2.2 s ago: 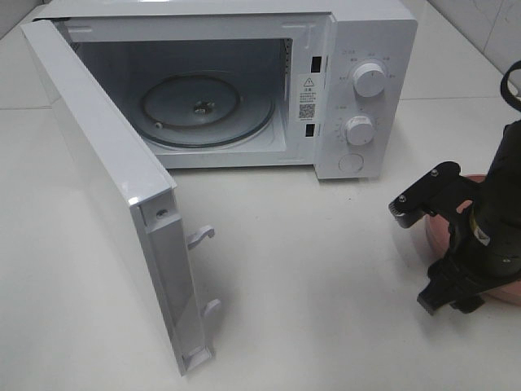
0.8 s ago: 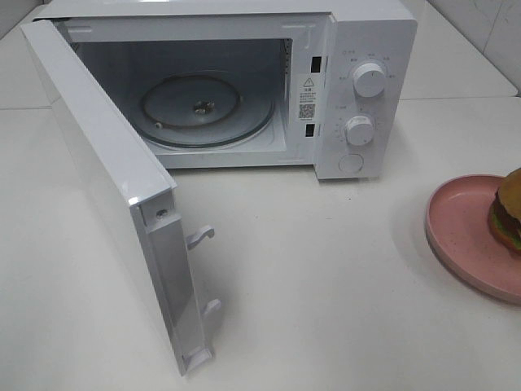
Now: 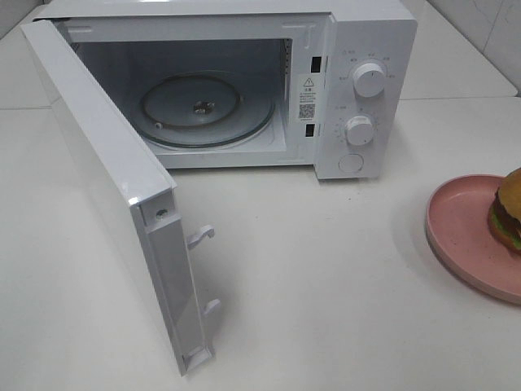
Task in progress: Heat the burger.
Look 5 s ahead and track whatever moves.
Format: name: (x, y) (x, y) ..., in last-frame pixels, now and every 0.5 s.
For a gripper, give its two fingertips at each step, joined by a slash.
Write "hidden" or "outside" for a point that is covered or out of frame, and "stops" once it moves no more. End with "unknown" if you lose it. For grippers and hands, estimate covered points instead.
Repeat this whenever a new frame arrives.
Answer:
white microwave door: (114, 177) (114, 177) (114, 177) (114, 177) (114, 177) (114, 177) (114, 177) (114, 177) (114, 177) (131, 171) (163, 151)
left gripper: outside outside outside outside outside outside outside outside (52, 184)/(38, 156) (91, 183)/(75, 153) (137, 162)/(119, 135)

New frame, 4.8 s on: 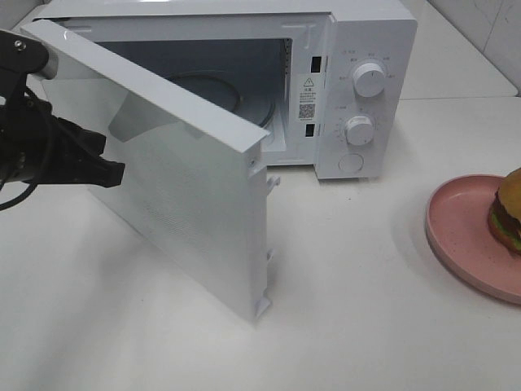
white microwave door: (156, 161) (173, 135) (190, 109) (190, 106) (190, 103) stops
left gripper: (122, 174)/(104, 145) (160, 143)/(140, 121) (199, 112)/(176, 96) (250, 113)/(227, 100) (302, 114)/(278, 104) (322, 103)/(295, 103) (311, 114)/(282, 122) (238, 73)/(207, 103) outside outside outside

